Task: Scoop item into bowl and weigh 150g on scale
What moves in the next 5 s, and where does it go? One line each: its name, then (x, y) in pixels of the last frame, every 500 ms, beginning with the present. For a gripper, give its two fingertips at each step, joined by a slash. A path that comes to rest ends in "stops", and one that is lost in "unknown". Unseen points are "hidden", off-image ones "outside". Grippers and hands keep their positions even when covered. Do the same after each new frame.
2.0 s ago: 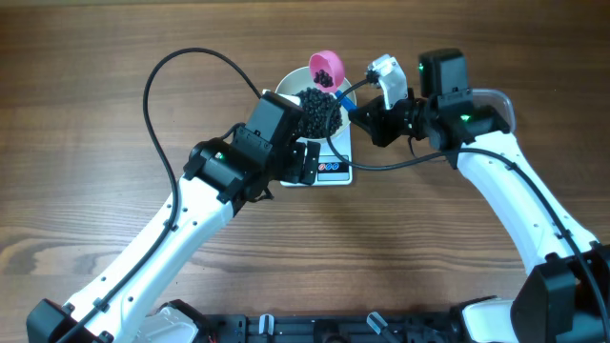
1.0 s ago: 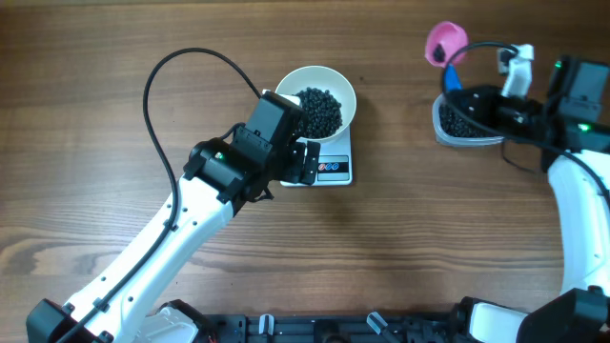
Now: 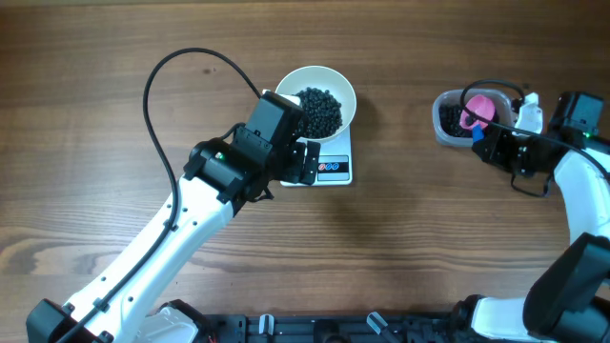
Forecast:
right gripper: (474, 145)/(480, 139) (472, 145)/(489, 129) (482, 141)/(503, 129) (474, 148)/(496, 143) (474, 149)/(496, 144) (474, 149)/(496, 144) (447, 168)/(493, 156) (431, 182)/(488, 162) (426, 184)/(484, 164) (427, 181)/(485, 166) (434, 177)/(493, 169)

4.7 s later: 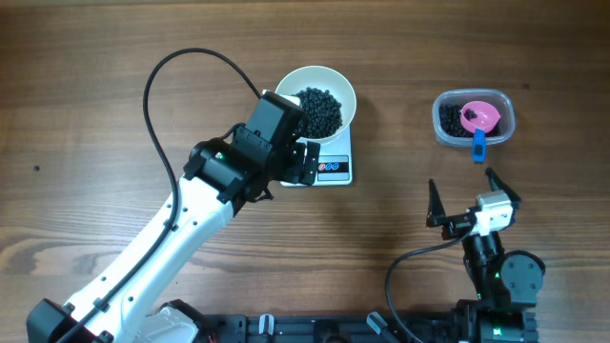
left gripper: (264, 124)/(315, 144) (264, 124)/(315, 144) (264, 124)/(315, 144) (264, 124)/(315, 144) (264, 124)/(315, 144) (264, 124)/(315, 144) (264, 124)/(315, 144) (265, 125)/(316, 145) (255, 129)/(308, 147) (228, 138)/(285, 149) (198, 137)/(256, 140)

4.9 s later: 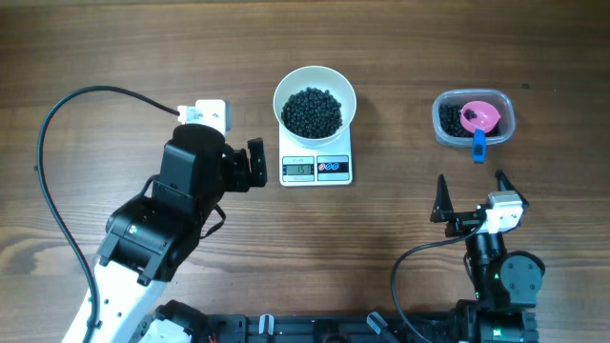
left gripper: (198, 136)/(256, 139) (198, 140)/(255, 143) (198, 140)/(255, 143) (192, 153)/(250, 157) (171, 190)/(231, 193) (169, 193)/(227, 194) (170, 192)/(227, 192) (160, 183)/(216, 183) (155, 179)/(210, 179) (157, 179)/(212, 179) (166, 178)/(220, 181)

